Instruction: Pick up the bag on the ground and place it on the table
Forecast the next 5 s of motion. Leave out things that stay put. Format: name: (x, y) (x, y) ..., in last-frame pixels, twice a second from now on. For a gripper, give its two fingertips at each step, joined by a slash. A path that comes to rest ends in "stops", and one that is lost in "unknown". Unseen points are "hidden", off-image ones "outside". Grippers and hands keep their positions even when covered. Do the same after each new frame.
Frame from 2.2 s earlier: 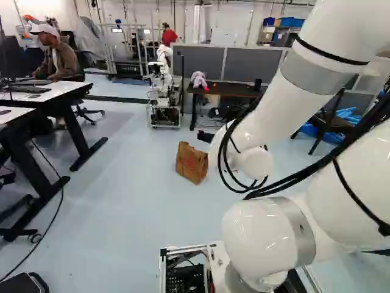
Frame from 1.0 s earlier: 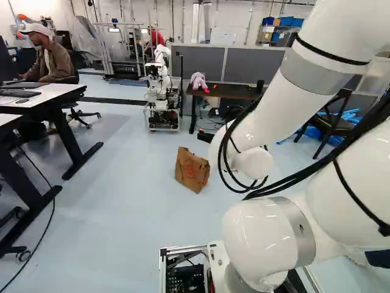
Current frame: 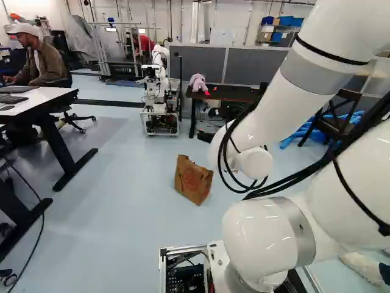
brown paper bag: (193, 179) (196, 187) (200, 195) (204, 203) (205, 210) (204, 214) stops
robot's right gripper: (202, 131)/(228, 131) (202, 131)/(228, 131) (202, 131)/(228, 131) (202, 131)/(228, 131) (202, 131)/(228, 131) (201, 131)/(227, 130) (199, 129)/(225, 128) (198, 134)/(223, 133) (196, 143)/(220, 141) (195, 152)/(217, 149) (193, 160)/(214, 156)

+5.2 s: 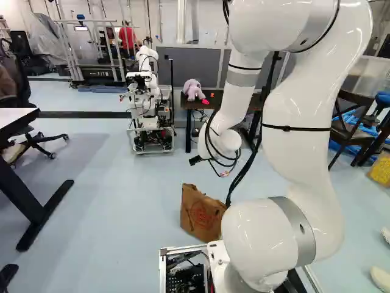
robot's right gripper: (192, 164)/(213, 159) (194, 173)/(215, 166) (197, 172)/(217, 166) (199, 171)/(218, 165) (199, 173)/(218, 167) (200, 180)/(217, 172) (201, 188)/(218, 179) (202, 193)/(217, 182) (204, 199)/(214, 184) (204, 203)/(213, 188) (203, 207)/(211, 192)

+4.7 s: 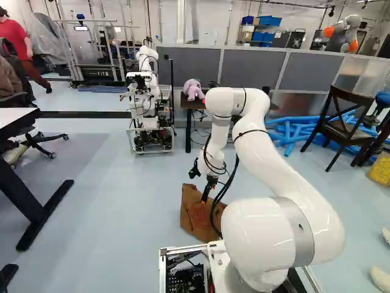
robot's right gripper: (203, 204)/(212, 189) (202, 209)/(210, 194) (200, 213)/(208, 198) (199, 217)/(207, 202) (202, 213)/(204, 209) (203, 211)/(203, 211) (203, 209)/(203, 208) (203, 207)/(203, 207) (200, 210)/(201, 210) stops

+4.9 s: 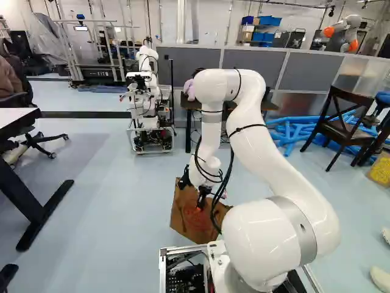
brown paper bag: (199, 212) (200, 209) (202, 207) (205, 205) (211, 204) (216, 203) (221, 199) (222, 194) (224, 189) (223, 183) (220, 174)
robot's right gripper: (198, 211)/(199, 210) (199, 207)/(199, 207) (199, 203)/(200, 203) (202, 201)/(203, 200) (208, 199)/(209, 199) (214, 198)/(215, 197) (219, 194)/(220, 194) (222, 189)/(223, 188) (222, 185)/(223, 185) (219, 176)/(220, 176) (216, 170)/(217, 169)

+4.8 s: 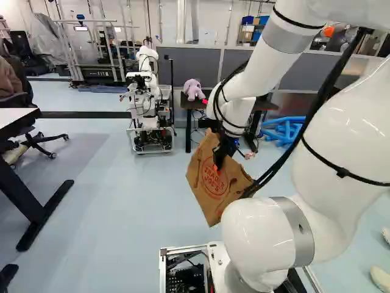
brown paper bag: (220, 177) (219, 170) (218, 164) (221, 161) (229, 157) (237, 150) (238, 133) (236, 125) (233, 117) stops
robot's right gripper: (217, 173)/(218, 172) (216, 165)/(217, 165) (215, 159)/(216, 158) (216, 155)/(217, 155) (224, 153)/(225, 153) (230, 143)/(231, 143) (231, 128)/(232, 128) (228, 117)/(229, 117) (227, 110)/(227, 110) stops

